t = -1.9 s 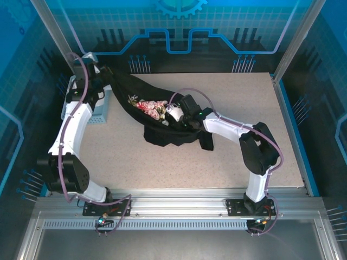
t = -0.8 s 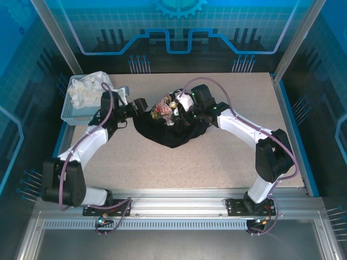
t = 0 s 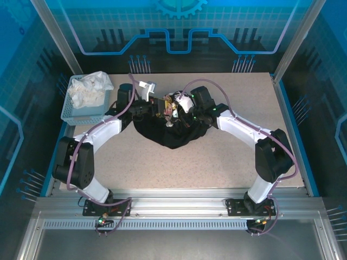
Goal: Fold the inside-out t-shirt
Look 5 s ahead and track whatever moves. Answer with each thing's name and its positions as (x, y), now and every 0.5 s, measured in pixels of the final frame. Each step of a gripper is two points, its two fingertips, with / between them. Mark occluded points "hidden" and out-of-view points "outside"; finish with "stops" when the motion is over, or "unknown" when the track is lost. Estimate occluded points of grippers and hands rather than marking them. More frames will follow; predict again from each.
black floral t-shirt: (172, 122) (172, 122) (173, 122) (170, 120) (165, 116) (165, 116) (171, 123) (172, 125) (173, 125) (175, 125) (176, 126)
robot's left gripper: (165, 102)/(168, 103) (162, 99)/(167, 102) (166, 91)/(173, 103) (162, 94)/(162, 95) (135, 87)/(135, 87) (126, 110)/(134, 106) (158, 126)/(170, 125) (162, 124)/(162, 124) (162, 127)/(162, 127) (150, 141)/(152, 141) (152, 124)/(164, 127)
robot's right gripper: (178, 115)/(178, 115) (180, 115)/(181, 115) (180, 116)/(181, 116) (186, 113)/(186, 113) (187, 95)/(188, 95) (202, 121)/(202, 121) (197, 144)/(197, 143) (198, 144)/(207, 140) (184, 126)/(185, 126) (190, 104)/(190, 104) (187, 111)/(187, 111)

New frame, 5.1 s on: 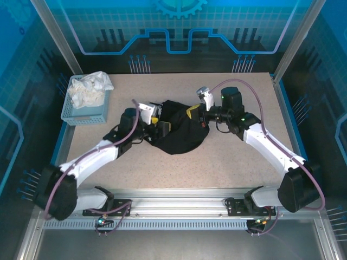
black floral t-shirt: (176, 126) (177, 125) (175, 122) (171, 122) (175, 129) (181, 135) (182, 136) (183, 127) (188, 129) stops
robot's left gripper: (158, 120)/(169, 125) (179, 120)/(179, 121) (168, 91)/(168, 91) (169, 90)/(169, 90) (195, 128)/(195, 129) (172, 126)/(182, 130) (165, 127)/(177, 129) (162, 126)/(174, 127) (181, 130)/(191, 135) (182, 149)/(190, 155) (172, 139)/(183, 145)
robot's right gripper: (188, 111)/(188, 111) (193, 110)/(193, 110) (196, 74)/(197, 74) (191, 125)/(200, 119) (218, 101)/(231, 98) (205, 134)/(217, 132) (199, 136)/(200, 136) (203, 118)/(203, 118) (213, 119)/(213, 119) (211, 123)/(220, 122) (208, 137)/(213, 136)

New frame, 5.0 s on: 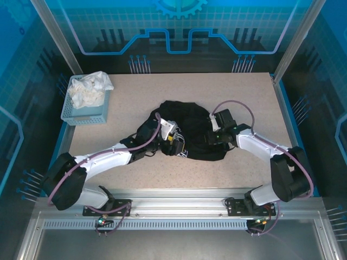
black floral t-shirt: (186, 131) (185, 131) (185, 132) (190, 118) (189, 110) (181, 120) (176, 129) (176, 130) (177, 129) (206, 109) (210, 136)
robot's left gripper: (172, 139)/(183, 145) (182, 122)/(193, 130) (194, 116)/(199, 120) (205, 90)/(205, 90) (180, 52)/(181, 52) (173, 73)/(174, 73) (125, 106)/(136, 105) (143, 125)/(153, 121) (158, 109)/(158, 109) (153, 84)/(153, 84) (153, 129)/(162, 129)
robot's right gripper: (208, 137)/(213, 136) (209, 117)/(209, 117) (208, 115)/(209, 114) (213, 82)/(214, 82) (209, 50)/(209, 50) (193, 81)/(194, 81) (160, 116)/(164, 114) (194, 115)/(202, 116) (198, 108)/(199, 108) (203, 79)/(204, 79) (186, 149)/(193, 146)

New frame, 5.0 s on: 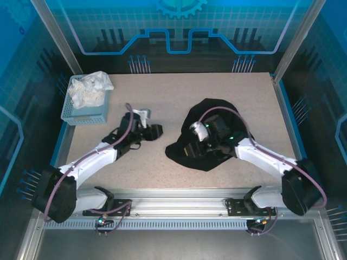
black floral t-shirt: (210, 136) (210, 136) (209, 136) (207, 135) (201, 133) (196, 133) stops
robot's left gripper: (152, 128)/(162, 128) (196, 147)/(203, 158) (197, 141)/(198, 142) (184, 127)/(184, 127) (172, 119)/(173, 119) (172, 121)/(172, 121) (170, 120)/(171, 120) (156, 124)/(157, 124) (153, 133)/(162, 134) (157, 139)/(168, 145) (162, 135)/(171, 141)
robot's right gripper: (186, 150)/(193, 146) (219, 130)/(228, 132) (221, 134)/(230, 135) (204, 144)/(214, 143) (211, 131)/(211, 131) (176, 145)/(183, 139) (174, 140)/(175, 140) (180, 132)/(180, 132) (188, 134)/(189, 134) stops

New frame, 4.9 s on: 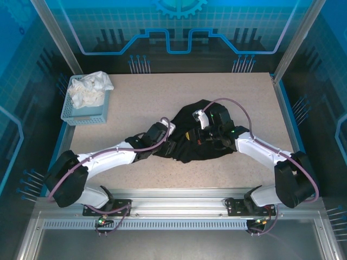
robot's left gripper: (162, 137)/(171, 142) (165, 134)/(170, 137) (173, 127)/(173, 128) (175, 127)/(176, 127) (176, 127)/(176, 127) (175, 126)/(175, 126) (161, 123)/(163, 123) (156, 129)/(164, 131) (167, 137)/(172, 139) (170, 132)/(174, 134) (174, 129)/(174, 129)
robot's right gripper: (187, 135)/(187, 135) (187, 135)/(188, 135) (193, 124)/(193, 123) (198, 123)/(203, 120) (182, 151)/(187, 147) (180, 140)/(183, 139) (183, 135)/(183, 135) (184, 136)/(184, 135) (184, 136)/(184, 135) (185, 136)/(185, 136) (192, 133)/(192, 132)

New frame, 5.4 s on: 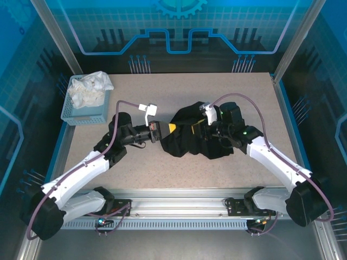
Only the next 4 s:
robot's left gripper: (175, 126)/(175, 126) (174, 122)/(174, 122) (173, 122)/(173, 122) (172, 122)/(172, 122) (172, 122)/(172, 122) (158, 118)/(158, 118) (152, 128)/(159, 129) (163, 138)/(172, 142) (173, 135)/(178, 138)
robot's right gripper: (192, 127)/(194, 126) (196, 138)/(201, 135) (172, 154)/(175, 150) (177, 142)/(180, 139) (177, 142)/(181, 139) (189, 132)/(190, 132) (185, 138)/(185, 138) stops

